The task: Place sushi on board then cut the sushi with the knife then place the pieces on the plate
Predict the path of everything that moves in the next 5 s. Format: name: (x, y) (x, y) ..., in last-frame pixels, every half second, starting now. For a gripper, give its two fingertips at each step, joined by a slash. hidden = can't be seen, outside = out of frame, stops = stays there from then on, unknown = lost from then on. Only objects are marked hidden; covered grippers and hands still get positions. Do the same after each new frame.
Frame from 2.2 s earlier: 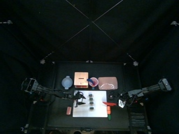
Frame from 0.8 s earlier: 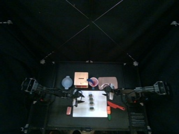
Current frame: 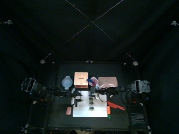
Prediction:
sushi roll piece: (91, 96) (91, 96) (91, 96) (91, 95) (94, 94) (101, 89) (103, 85) stops
right gripper: (92, 92)/(92, 97) (91, 92)/(91, 97) (90, 93)/(90, 98) (91, 93)/(91, 97) (94, 92)/(94, 96) (101, 88)/(100, 91) (105, 82)/(102, 86) (101, 88)/(99, 92) (95, 96)/(94, 100) (93, 98)/(92, 102) (92, 98)/(92, 103)

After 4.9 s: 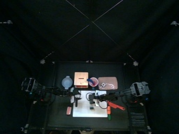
sushi roll piece: (91, 101) (91, 101) (91, 100) (95, 96) (103, 87) (107, 82) stops
right gripper: (92, 98)/(92, 103) (91, 98)/(91, 102) (91, 98)/(91, 102) (95, 95)/(95, 98) (104, 85)/(102, 89) (109, 80)/(106, 83) (105, 86)/(103, 89) (97, 97)/(97, 101) (92, 101)/(92, 106) (91, 102)/(92, 107) (93, 100)/(93, 104)

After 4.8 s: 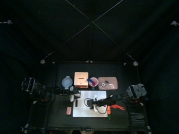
sushi roll piece: (91, 104) hidden (107, 85) (107, 86) (108, 86) (108, 86) (108, 86) (108, 86) hidden hidden (107, 86)
sushi roll piece: (92, 109) (92, 109) (92, 109) (92, 109) (92, 109) (92, 109) (92, 109) (92, 109) hidden hidden (112, 83)
right gripper: (90, 102)/(91, 106) (96, 96)/(96, 100) (109, 84)/(106, 87) (104, 90)/(103, 94) (100, 97)/(99, 102) (95, 103)/(95, 108) (91, 107)/(92, 111) (93, 102)/(93, 106) (99, 89)/(98, 92) (110, 80)/(107, 84) (113, 81)/(109, 85)

